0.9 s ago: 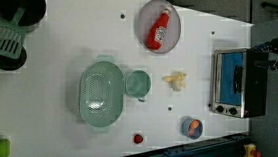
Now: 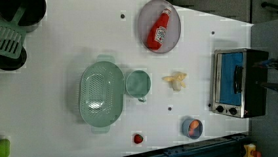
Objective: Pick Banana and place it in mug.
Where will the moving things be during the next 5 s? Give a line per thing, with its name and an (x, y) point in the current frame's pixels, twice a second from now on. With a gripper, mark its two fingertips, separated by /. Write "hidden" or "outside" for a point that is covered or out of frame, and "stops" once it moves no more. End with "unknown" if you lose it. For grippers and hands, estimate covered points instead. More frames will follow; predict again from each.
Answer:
peeled yellow toy banana: (175, 81) (175, 81) (175, 81) (176, 83) (178, 82) (189, 73) (223, 62) (210, 70) (180, 80) (156, 83) (143, 84)
black robot gripper: (253, 65)/(256, 83) (204, 73)/(216, 84) (186, 77)/(201, 81) (171, 88)/(184, 90) (172, 87)/(181, 88) (182, 79)/(191, 81) (213, 70)/(221, 72) (199, 79)/(207, 81) (169, 89)/(177, 91) (147, 91)/(156, 93) (142, 92)/(155, 96)

